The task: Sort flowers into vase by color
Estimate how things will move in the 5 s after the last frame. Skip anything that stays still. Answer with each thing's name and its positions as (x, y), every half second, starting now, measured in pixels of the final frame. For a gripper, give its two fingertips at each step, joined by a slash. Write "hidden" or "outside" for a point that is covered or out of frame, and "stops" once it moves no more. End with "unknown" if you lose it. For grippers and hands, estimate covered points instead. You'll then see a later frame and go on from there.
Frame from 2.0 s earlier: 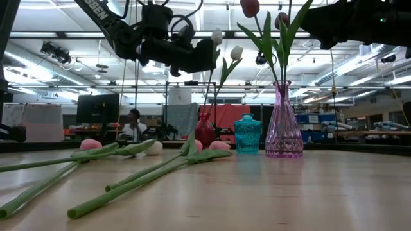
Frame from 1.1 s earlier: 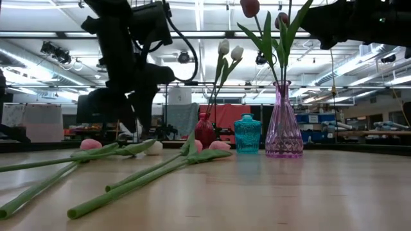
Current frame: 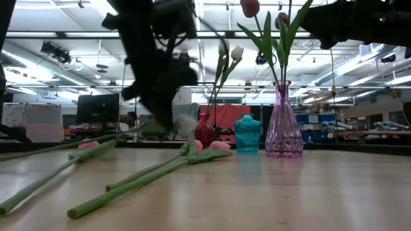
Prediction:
white tulip: (109, 136) (168, 78) (197, 57) (205, 62) (207, 78) (203, 88) (199, 93) (201, 101) stops
pink tulip: (162, 164) (162, 164) (162, 164) (162, 164) (162, 164) (162, 164) (162, 164) (162, 164) (157, 163) (155, 139) (175, 94)
pink tulip: (159, 173) (159, 173) (159, 173) (159, 173) (159, 173) (159, 173) (159, 173) (159, 173) (160, 171) (155, 153) (175, 114)
pink tulip: (61, 169) (61, 169) (62, 169) (62, 169) (62, 169) (62, 169) (62, 169) (62, 169) (62, 169) (61, 164) (60, 156)
robot's left gripper: (170, 128)/(170, 128) (204, 43)/(204, 43) (200, 18)/(200, 18) (209, 37)/(210, 36) (213, 58)/(217, 57) (201, 63)/(210, 62) (176, 80)/(185, 76) (168, 123)/(184, 116) (180, 157)/(196, 154) (186, 153)/(187, 153) (221, 57)/(222, 56)

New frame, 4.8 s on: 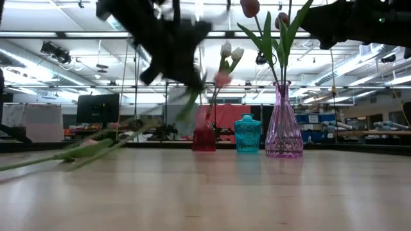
pink tulip: (161, 106) (198, 75) (210, 58) (220, 39) (213, 51) (209, 41) (202, 47) (196, 53) (198, 50) (203, 56) (220, 72)
pink tulip: (148, 130) (215, 91) (226, 61) (239, 30) (230, 56) (227, 42) (224, 55) (215, 64) (222, 68) (229, 74) (239, 78)
robot's left gripper: (202, 91)/(202, 91) (226, 52)/(227, 50) (227, 11)/(229, 9) outside (211, 18)/(214, 17) (214, 6)/(216, 6) (213, 17)/(216, 18) (211, 29)/(213, 30) (212, 26)/(214, 27) (219, 30)/(221, 30) (239, 48)/(241, 48)

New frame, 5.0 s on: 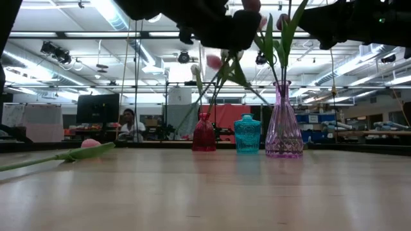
pink tulip: (220, 72) (194, 69) (170, 75) (160, 105) (160, 137) (166, 146) (168, 150) (168, 150) (168, 149) (165, 144) (160, 133)
pink tulip: (239, 78) (219, 93) (209, 112) (207, 134) (214, 157) (218, 158) stops
pink tulip: (60, 157) (60, 157) (60, 157) (60, 157) (60, 157) (60, 157) (60, 157) (60, 157) (57, 156) (51, 154) (48, 153)
robot's left gripper: (239, 48)/(241, 48) (221, 46)/(224, 46) (203, 57)/(205, 57) (199, 76)/(201, 76) (192, 97)/(202, 94) (194, 133)/(205, 132) (223, 125)/(233, 123) (221, 140)/(230, 143) (219, 148)/(221, 148) (217, 138)/(218, 138) (207, 120)/(207, 120)
robot's right gripper: (297, 14)/(294, 20) (296, 15)/(294, 21) (296, 15)/(294, 21) (296, 15)/(294, 21) (295, 16)/(293, 22) (293, 16)/(291, 22) (290, 20)/(288, 26) stops

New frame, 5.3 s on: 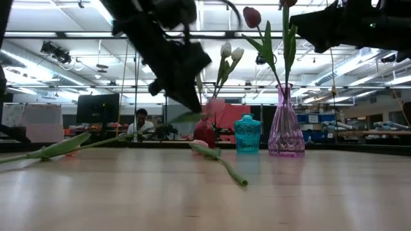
pink tulip: (157, 126) (182, 81) (207, 35) (234, 44) (240, 51) (248, 65) (256, 76) stops
pink tulip: (219, 160) (219, 160) (219, 160) (219, 160) (219, 160) (219, 160) (219, 160) (219, 160) (219, 160) (219, 160) (147, 157)
robot's left gripper: (200, 111)/(200, 111) (215, 34)/(215, 33) (206, 4)/(206, 4) (228, 4)/(228, 4) (237, 11)/(237, 11) (243, 36)/(248, 33) (235, 68)/(244, 64) (203, 116)/(215, 113) (198, 145)/(212, 143) (196, 158)/(210, 156) (188, 162)/(189, 162)

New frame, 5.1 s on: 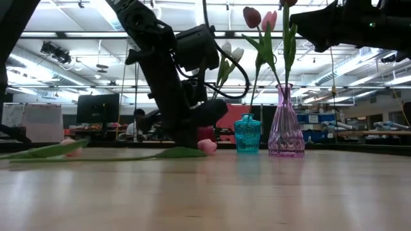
pink tulip: (128, 156) (172, 99) (189, 78) (206, 57) (223, 35) (233, 41) (243, 48) (245, 46) (244, 55) (245, 74) (248, 79)
robot's left gripper: (190, 161)/(191, 161) (219, 80)/(219, 80) (221, 25)/(221, 25) outside outside (238, 4)/(238, 4) (243, 12)/(244, 12) (237, 6)/(237, 5) (241, 13)/(241, 13) (246, 48)/(246, 48) (246, 63)/(252, 60)
robot's right gripper: (290, 18)/(288, 24) (289, 20)/(287, 25) (290, 19)/(288, 25) (308, 2)/(304, 9) (317, 6)/(312, 12) (317, 7)/(312, 13) (317, 8)/(312, 14) (316, 10)/(311, 16) (316, 10)/(311, 16) (317, 7)/(312, 13) (320, 4)/(313, 10)

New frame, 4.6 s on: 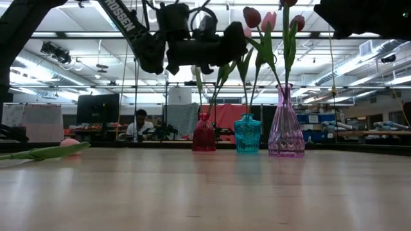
pink tulip: (245, 78) (249, 80) (245, 78) (237, 74) (235, 74) stops
pink tulip: (44, 153) (44, 153) (44, 153) (44, 153) (44, 153) (44, 153) (44, 153) (45, 153) (91, 127) (178, 93) (211, 40)
robot's left gripper: (247, 54)/(248, 54) (245, 64)/(252, 60) (233, 53)/(240, 51) (171, 86)/(181, 79) (79, 119)/(96, 115) (63, 139)/(80, 140) (50, 134)/(65, 139) (54, 154)/(65, 157) (124, 121)/(125, 121) (227, 49)/(227, 49) (215, 10)/(215, 10)
robot's right gripper: (320, 2)/(313, 9) (319, 4)/(313, 10) (318, 6)/(312, 12) (318, 7)/(312, 13) (314, 14)/(310, 19) (313, 14)/(308, 20) (313, 12)/(309, 18) (313, 11)/(309, 17) (313, 10)/(309, 16) (309, 14)/(305, 19) (309, 12)/(305, 18)

